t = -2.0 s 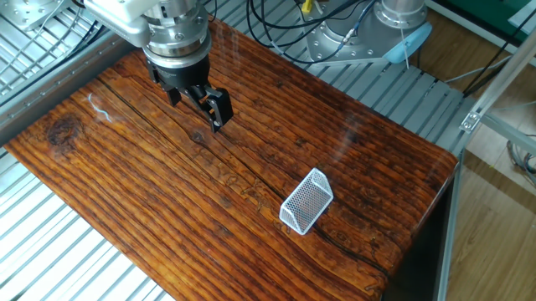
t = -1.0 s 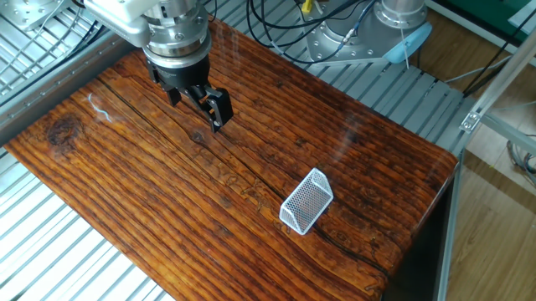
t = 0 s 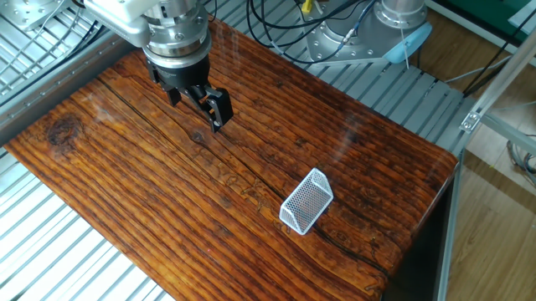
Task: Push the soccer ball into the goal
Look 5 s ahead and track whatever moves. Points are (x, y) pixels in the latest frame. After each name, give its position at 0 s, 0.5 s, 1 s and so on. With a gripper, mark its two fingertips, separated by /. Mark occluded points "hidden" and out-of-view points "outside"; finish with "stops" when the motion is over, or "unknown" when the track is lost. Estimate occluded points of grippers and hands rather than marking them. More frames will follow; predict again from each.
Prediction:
gripper: (215, 124)/(178, 100) (192, 124)/(191, 123) (185, 133)/(184, 132) (187, 134)/(186, 133) (189, 129)/(189, 129) (187, 125)/(186, 125) (187, 128)/(186, 127) (191, 126)/(190, 126) (183, 122)/(182, 122) (184, 121)/(183, 121) (178, 104)/(177, 104)

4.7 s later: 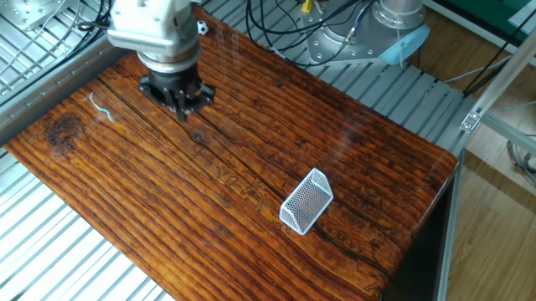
gripper: (183, 116)/(183, 116) (173, 89)/(173, 89) (169, 72)/(169, 72) (165, 69)/(165, 69) (165, 74)/(165, 74) (167, 77)/(167, 77) (163, 68)/(163, 68) (175, 33)/(175, 33) (191, 15)/(190, 15) (196, 5)/(195, 5) (193, 12)/(193, 12)

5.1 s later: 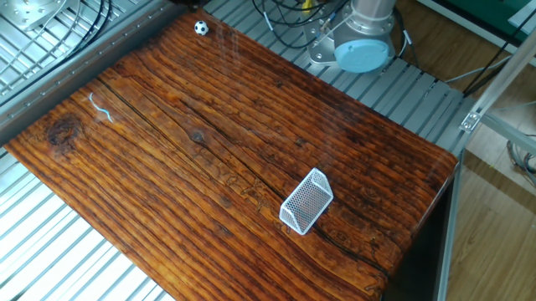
small black-and-white soccer ball: (201, 28) (202, 28) (203, 29) (209, 33) (223, 40) (236, 45) (242, 47) (244, 60) (243, 77) (244, 98) (240, 116)
gripper: (194, 12)/(193, 12) (196, 20)/(195, 20) (197, 22)/(196, 22) (200, 28)/(199, 28) (205, 33)/(204, 33) (220, 25)/(219, 25) (240, 32)/(240, 32) (248, 44)/(248, 44) (242, 57)/(242, 57) (230, 56)/(230, 56) (228, 77)/(227, 77)

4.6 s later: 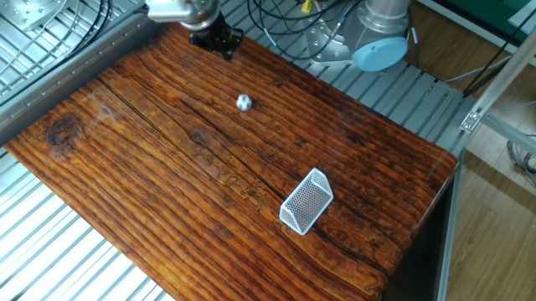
small black-and-white soccer ball: (244, 102) (239, 120) (234, 137) (230, 149) (224, 151) (219, 154) (219, 152) (219, 152) (223, 154) (235, 158) (244, 165)
gripper: (229, 58)/(229, 58) (228, 81)/(228, 81) (223, 100)/(223, 100) (195, 85)/(194, 85) (187, 98)/(187, 98) (198, 138)/(197, 137) (204, 148)/(204, 148) (197, 141)/(197, 141) (206, 148)/(205, 148) (221, 152)/(221, 152) (235, 157)/(234, 157)

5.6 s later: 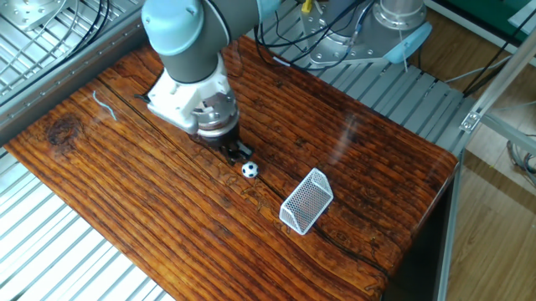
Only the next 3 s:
small black-and-white soccer ball: (250, 170) (260, 175) (285, 193) (298, 205) (301, 208) stops
gripper: (233, 161)/(233, 161) (256, 174)/(255, 174) (270, 178)/(269, 178) (261, 172)/(261, 172) (222, 147)/(221, 147) (198, 133)/(197, 133) (193, 127)/(193, 127)

